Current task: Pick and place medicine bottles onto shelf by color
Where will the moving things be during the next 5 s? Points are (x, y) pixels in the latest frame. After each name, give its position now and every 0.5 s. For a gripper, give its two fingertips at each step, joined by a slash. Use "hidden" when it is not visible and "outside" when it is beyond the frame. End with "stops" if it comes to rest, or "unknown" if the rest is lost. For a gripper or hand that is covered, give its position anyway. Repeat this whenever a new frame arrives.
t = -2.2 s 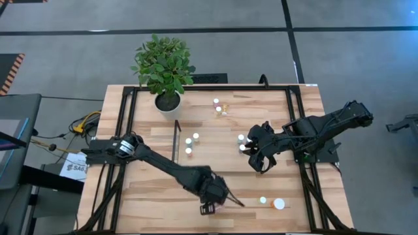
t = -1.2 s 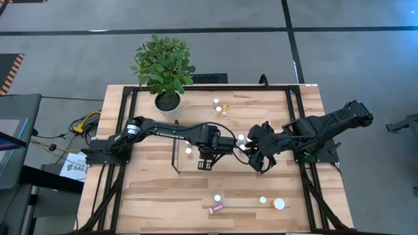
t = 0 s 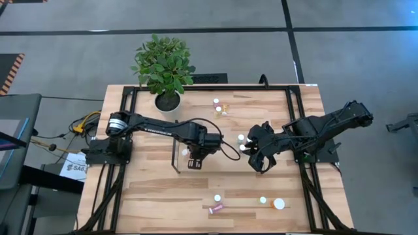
robot's left gripper: (200, 149)/(199, 154) (208, 147)/(207, 151) (218, 141)/(219, 145) (222, 135)/(223, 140) (226, 132)/(227, 136) (230, 134)/(232, 138) (229, 136)/(231, 140) (226, 136)/(229, 144) (219, 132)/(222, 141) (215, 169)/(216, 180) (220, 181)/(222, 192)

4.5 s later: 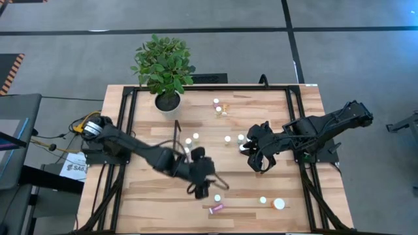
robot's left gripper: (215, 169)/(216, 180) (220, 181)/(222, 192) (219, 189)/(218, 201) (222, 192)/(221, 204) (221, 194)/(220, 204) (222, 196)/(222, 200) (221, 175)/(222, 180) (207, 164)/(209, 169) (206, 156)/(206, 161) (204, 154)/(203, 158) (203, 150)/(202, 154)

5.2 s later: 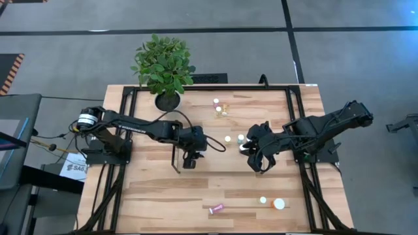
robot's left gripper: (204, 151)/(203, 156) (203, 151)/(203, 155) (203, 148)/(203, 152) (202, 147)/(202, 151) (202, 147)/(202, 154) (205, 146)/(205, 153) (215, 160)/(215, 168) (214, 176)/(216, 184) (206, 206)/(207, 214) (208, 208)/(209, 215) (204, 214)/(206, 222)
robot's right gripper: (240, 153)/(243, 147) (240, 153)/(243, 147) (240, 153)/(243, 147) (240, 153)/(243, 147) (240, 153)/(243, 147) (240, 153)/(243, 147) (240, 153)/(243, 147) (240, 153)/(243, 147) (237, 151)/(240, 145) (243, 164)/(244, 158) (246, 175)/(246, 168)

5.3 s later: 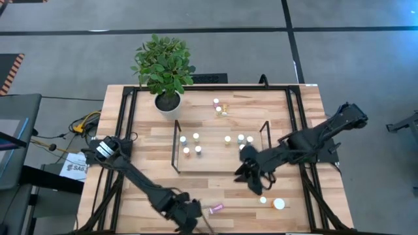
pink bottle with white cap: (216, 209) (216, 209) (216, 209) (216, 209) (216, 209) (216, 208) (220, 204) (232, 198) (240, 192) (237, 190) (237, 190)
robot's left gripper: (192, 219)/(193, 227) (173, 217)/(173, 224) (179, 222)/(181, 228) (194, 228)/(197, 234) (195, 226)/(198, 232) (195, 226)/(198, 232) (201, 215)/(205, 222) (229, 198)/(233, 205) (235, 192)/(239, 198) (235, 188)/(240, 193) (236, 189)/(239, 192)
robot's right gripper: (234, 182)/(235, 175) (222, 199)/(222, 192) (223, 213)/(220, 202) (222, 211)/(219, 200) (220, 211)/(217, 201) (218, 209)/(217, 203) (222, 204)/(221, 198) (244, 197)/(244, 191) (242, 197)/(242, 190) (238, 193)/(238, 187) (238, 194)/(238, 188)

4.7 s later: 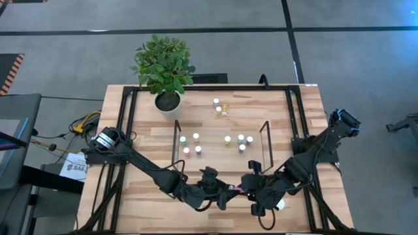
pink bottle with white cap: (236, 189) (237, 190) (238, 192) (234, 189) (226, 182) hidden hidden hidden hidden hidden hidden
robot's left gripper: (236, 187)/(240, 191) (237, 190)/(239, 192) (236, 191)/(239, 192) (234, 192)/(237, 194) (215, 167)/(217, 171) (198, 163)/(195, 167) (197, 168)/(194, 171) (200, 166)/(197, 170) (197, 166)/(193, 169) stops
robot's right gripper: (238, 194)/(238, 188) (239, 194)/(238, 188) (256, 203)/(254, 190) (287, 195)/(286, 182) (280, 188)/(280, 176) (266, 171)/(269, 160) (261, 162)/(265, 152) (252, 165)/(256, 154) (245, 163)/(250, 153) (240, 157)/(245, 148) (235, 153)/(241, 145)

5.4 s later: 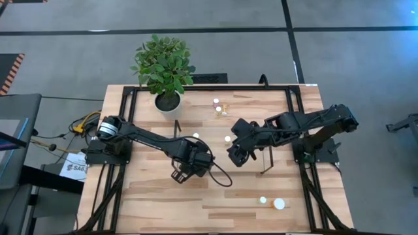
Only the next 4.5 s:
robot's left gripper: (194, 165)/(191, 168) (194, 160)/(190, 166) (193, 153)/(189, 160) (189, 136)/(187, 145) (182, 123)/(184, 131) (182, 121)/(185, 130) (182, 104)/(186, 112) (178, 90)/(184, 97) stops
robot's right gripper: (227, 151)/(233, 143) (224, 150)/(230, 143) (224, 150)/(229, 143) (224, 150)/(229, 143) (223, 150)/(228, 143) (224, 139)/(229, 132) (241, 107)/(241, 96) (235, 93)/(233, 85) (231, 103)/(228, 99) (226, 107)/(223, 104)

